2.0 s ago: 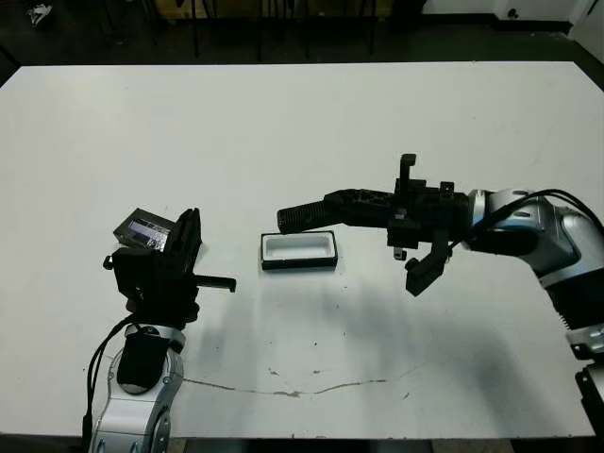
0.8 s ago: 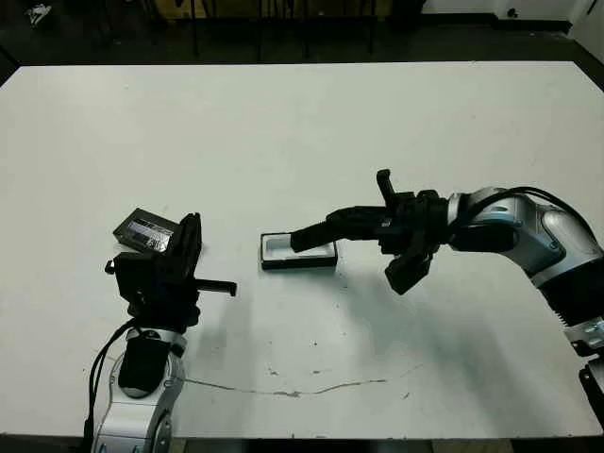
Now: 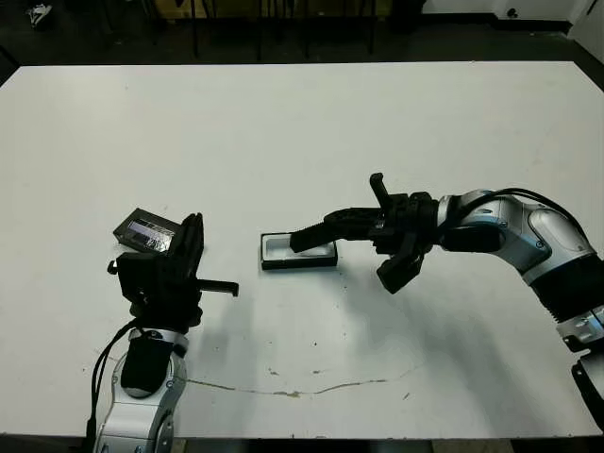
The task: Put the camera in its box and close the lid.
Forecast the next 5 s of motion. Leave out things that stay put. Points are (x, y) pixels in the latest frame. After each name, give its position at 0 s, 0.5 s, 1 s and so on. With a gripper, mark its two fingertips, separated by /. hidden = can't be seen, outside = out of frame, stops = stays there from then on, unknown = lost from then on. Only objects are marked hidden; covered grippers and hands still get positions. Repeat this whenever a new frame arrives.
small black camera: (319, 235) (316, 237) (311, 239) (302, 242) (294, 243) (298, 243) stops
right gripper: (324, 217)/(326, 232) (319, 220)/(321, 235) (313, 223)/(316, 237) (304, 227)/(307, 241) (296, 229)/(299, 243) (300, 220)/(309, 243) (317, 168)/(327, 211) (336, 106)/(346, 169) (343, 103)/(349, 161) (341, 139)/(342, 174) (340, 175)/(335, 187)

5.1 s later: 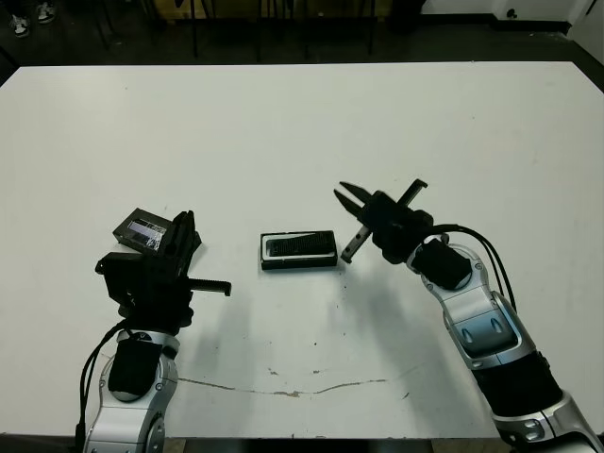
right gripper: (340, 182)/(333, 190) (336, 207)/(331, 215) (332, 226)/(328, 235) (337, 218)/(335, 226) (342, 202)/(341, 210) (341, 167)/(336, 176) (331, 197)/(326, 205) (323, 221)/(318, 227) (323, 217)/(317, 224) (319, 221)/(314, 228) (315, 226)/(310, 232)

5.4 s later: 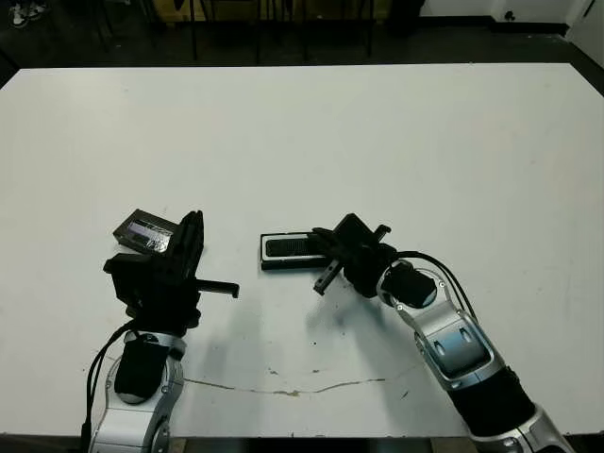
black box lid: (157, 238) (157, 238) (157, 238) (157, 238) (157, 238) (157, 238) (157, 238) (157, 238) (157, 238) (157, 246) (166, 275)
left gripper: (192, 211)/(200, 210) (192, 210)/(199, 209) (136, 177)/(145, 178) (94, 150)/(102, 153) (59, 126)/(66, 132) (75, 135)/(77, 141) (127, 159)/(129, 165) (148, 184)/(150, 191) (154, 198)/(156, 205) (140, 216)/(142, 223) (143, 255)/(145, 261)
right gripper: (312, 229)/(307, 235) (325, 230)/(319, 238) (400, 157)/(391, 163) (426, 135)/(417, 141) (436, 131)/(427, 137) (432, 138)/(424, 143) (425, 151)/(416, 158) (419, 160)/(411, 167) (417, 167)/(410, 174) (421, 168)/(414, 175) (426, 169)/(418, 175)

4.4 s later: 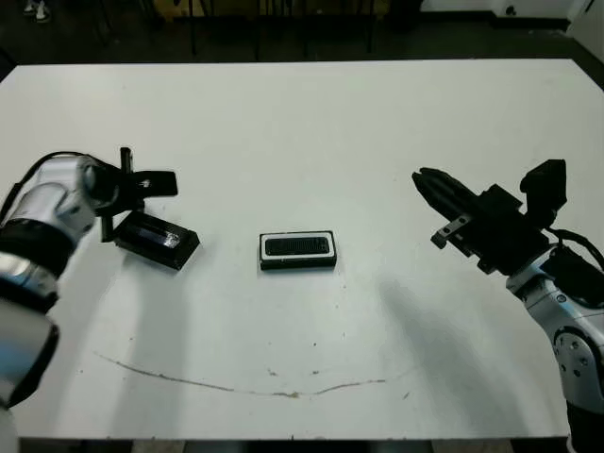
black box lid: (155, 240) (165, 272) (167, 289) (171, 302) (174, 313) stops
left gripper: (139, 208)/(141, 214) (144, 250)/(146, 257) (140, 273)/(142, 279) (131, 276)/(133, 283) (113, 255)/(116, 261) (83, 168)/(95, 174) (145, 217)/(175, 236) (145, 242)/(183, 273) (145, 266)/(190, 311) (145, 289)/(197, 343) (148, 296)/(200, 342)
right gripper: (420, 168)/(412, 175) (426, 169)/(418, 175) (428, 172)/(419, 177) (428, 172)/(420, 178) (427, 173)/(420, 179) (427, 175)/(418, 180) (427, 176)/(419, 181) stops

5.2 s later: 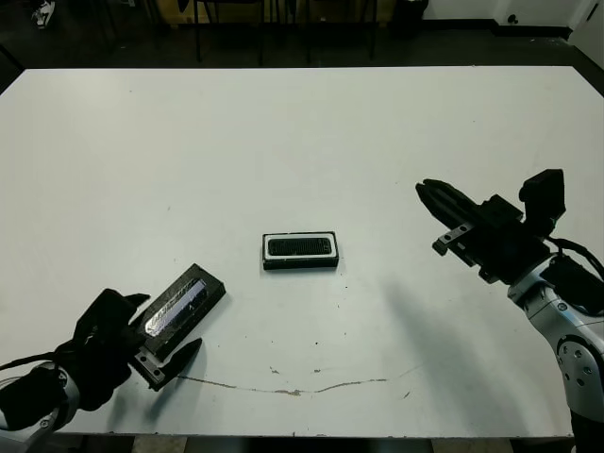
black box lid: (174, 313) (182, 317) (179, 255) (207, 193) (247, 206) (263, 230) (269, 237) (270, 240) (275, 243) (288, 245) (301, 246)
left gripper: (150, 296)/(202, 339) (163, 305)/(200, 333) (162, 244)/(196, 271) (192, 174)/(211, 216) (233, 186)/(245, 227) (250, 211)/(260, 250) (256, 221)/(264, 260) (257, 225)/(264, 265) (262, 227)/(271, 269) (275, 228)/(284, 271) (289, 227)/(296, 271)
right gripper: (424, 180)/(416, 185) (424, 180)/(416, 186) (414, 188)/(406, 194) (396, 196)/(389, 201) (398, 195)/(391, 200) (400, 195)/(393, 199) (401, 195)/(393, 199) (402, 194)/(394, 198) (404, 194)/(396, 199) stops

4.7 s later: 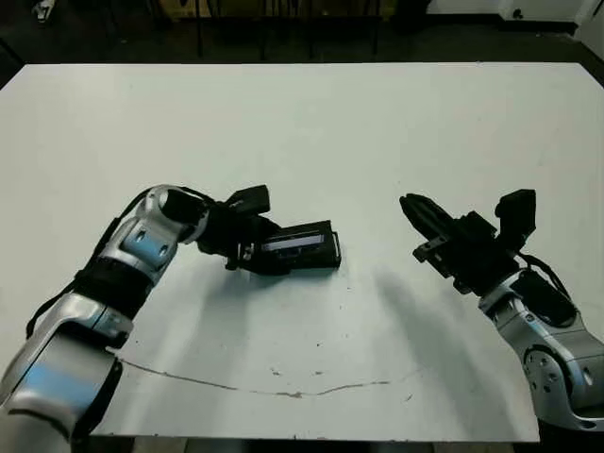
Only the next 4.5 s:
black box lid: (294, 245) (306, 246) (306, 246) (306, 247) (307, 248) (307, 250) (305, 249) (302, 248) stops
left gripper: (282, 228)/(291, 272) (293, 226)/(299, 270) (294, 226)/(298, 270) (295, 227)/(297, 271) (297, 229)/(298, 272) (302, 229)/(301, 273) (291, 229)/(291, 277) (275, 228)/(277, 281) (260, 227)/(262, 285) (176, 210)/(205, 261)

